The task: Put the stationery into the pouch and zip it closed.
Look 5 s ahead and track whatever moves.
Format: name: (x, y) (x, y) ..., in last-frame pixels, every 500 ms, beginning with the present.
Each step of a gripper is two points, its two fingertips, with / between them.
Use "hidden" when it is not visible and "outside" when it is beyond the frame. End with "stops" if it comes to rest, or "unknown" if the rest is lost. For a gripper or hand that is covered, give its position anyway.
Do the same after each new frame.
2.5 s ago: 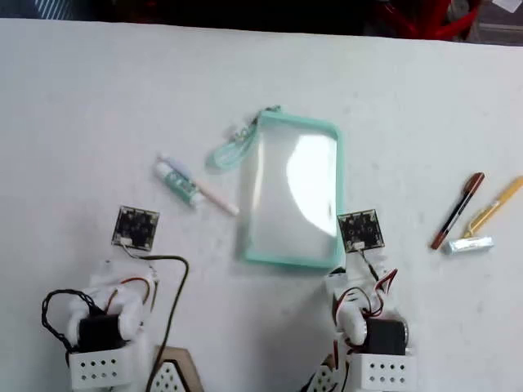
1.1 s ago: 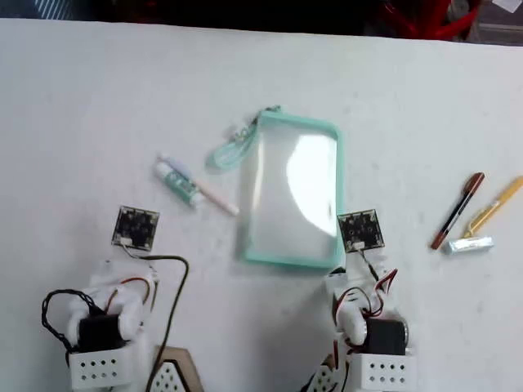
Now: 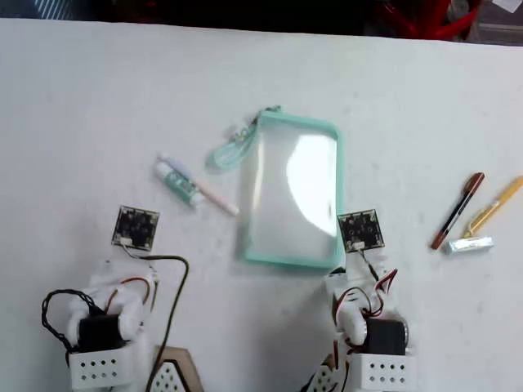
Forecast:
left gripper: (136, 238)/(142, 239) (144, 220)/(151, 222) (153, 202)/(160, 204) (156, 192)/(163, 194) (161, 190)/(173, 194) (181, 180)/(206, 189) (202, 171)/(240, 185) (226, 168)/(273, 183) (239, 167)/(289, 177) (246, 168)/(299, 177) (251, 169)/(296, 178)
right gripper: (351, 244)/(358, 243) (345, 236)/(352, 235) (339, 228)/(346, 227) (337, 224)/(344, 222) (343, 223)/(351, 221) (354, 221)/(361, 220) (365, 219)/(372, 218) (371, 217)/(378, 217) stops

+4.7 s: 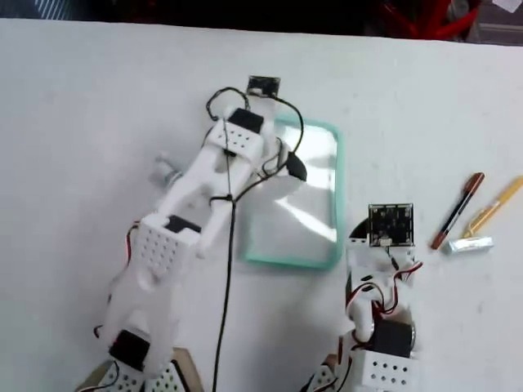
clear pouch with mint trim: (293, 191) (294, 192) (295, 193) (303, 165) (339, 111) (321, 81) (251, 110) (239, 133) (259, 156) (288, 188) (304, 212)
left gripper: (249, 170)/(305, 180) (253, 169)/(290, 177) (257, 167)/(275, 173) (269, 145)/(288, 152) (305, 91)/(328, 104) (246, 74)/(276, 92) (132, 140)/(172, 160) (133, 171)/(165, 185) (193, 176)/(214, 187) (245, 198)/(258, 212) (264, 221)/(274, 236)
right gripper: (371, 217)/(378, 217) (371, 217)/(378, 217) (371, 217)/(378, 217) (371, 217)/(378, 217) (371, 217)/(378, 217) (371, 217)/(378, 217) (371, 217)/(378, 217) (371, 217)/(378, 217) (371, 218)/(379, 218) (379, 218)/(406, 219) (407, 194)/(453, 197)

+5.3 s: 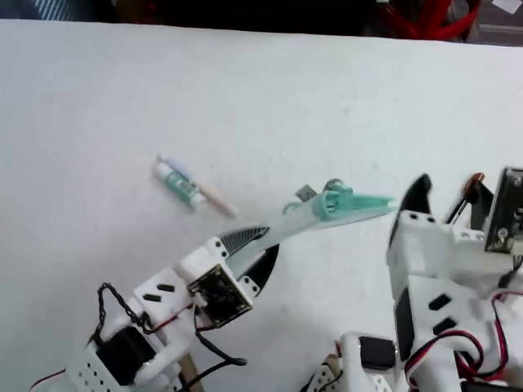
clear pouch with mint trim: (309, 222) (309, 222) (309, 222) (308, 221) (306, 220) (304, 215) (307, 218) (310, 231) (311, 248) (306, 248) (308, 229)
left gripper: (270, 228)/(279, 243) (270, 229)/(279, 244) (269, 227)/(278, 243) (267, 225)/(277, 240) (266, 225)/(275, 240) (263, 220)/(274, 235) (261, 218)/(282, 240) (270, 228)/(291, 253) (288, 247)/(296, 269) (284, 247)/(293, 266) (274, 233)/(284, 249)
right gripper: (427, 174)/(477, 180) (354, 164)/(410, 188) (331, 163)/(385, 187) (322, 181)/(365, 196) (315, 184)/(347, 194) (315, 180)/(339, 187) (323, 187)/(342, 191) (334, 209)/(349, 208) (353, 238)/(364, 231) (400, 253)/(410, 247) (397, 243)/(419, 230)

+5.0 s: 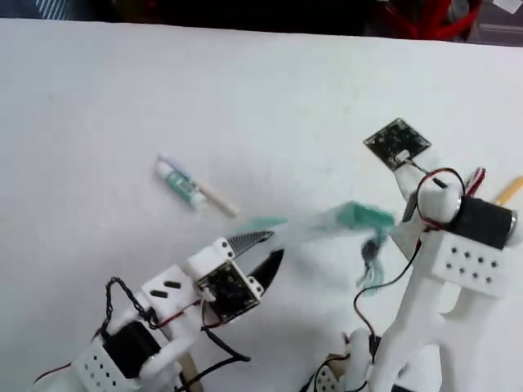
clear pouch with mint trim: (308, 229) (307, 217) (307, 213) (307, 211) (303, 207) (299, 203) (296, 207) (298, 211) (312, 210) (299, 208) (289, 211)
left gripper: (274, 233)/(284, 249) (268, 225)/(278, 241) (267, 223)/(277, 238) (265, 222)/(277, 237) (257, 216)/(277, 235) (248, 210)/(276, 232) (257, 210)/(284, 237) (266, 207)/(293, 238) (268, 199)/(294, 233) (237, 206)/(273, 256) (238, 209)/(271, 245)
right gripper: (397, 243)/(419, 230) (355, 241)/(393, 226) (344, 231)/(383, 216) (340, 219)/(378, 205) (335, 212)/(372, 200) (330, 205)/(365, 194) (308, 218)/(342, 205) (291, 229)/(323, 214) (290, 229)/(321, 215) (290, 233)/(316, 217) (288, 233)/(311, 217)

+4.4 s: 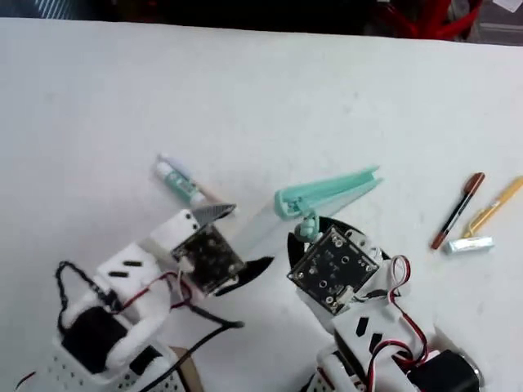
clear pouch with mint trim: (301, 207) (291, 210) (282, 213) (279, 223) (280, 225) (280, 227) (263, 209) (240, 185) (228, 172) stops
left gripper: (237, 206)/(274, 258) (238, 209)/(272, 247) (239, 211)/(270, 236) (243, 225)/(263, 248) (245, 229)/(261, 257) (249, 232)/(261, 260) (232, 219)/(248, 236) (208, 202)/(232, 205) (195, 191)/(222, 187) stops
right gripper: (290, 233)/(317, 217) (289, 233)/(312, 217) (287, 233)/(306, 217) (300, 219)/(316, 201) (332, 190)/(346, 172) (365, 172)/(379, 159) (390, 178)/(418, 173) (414, 190)/(458, 193) (439, 196)/(489, 206) (468, 196)/(506, 212) (463, 182)/(498, 202)

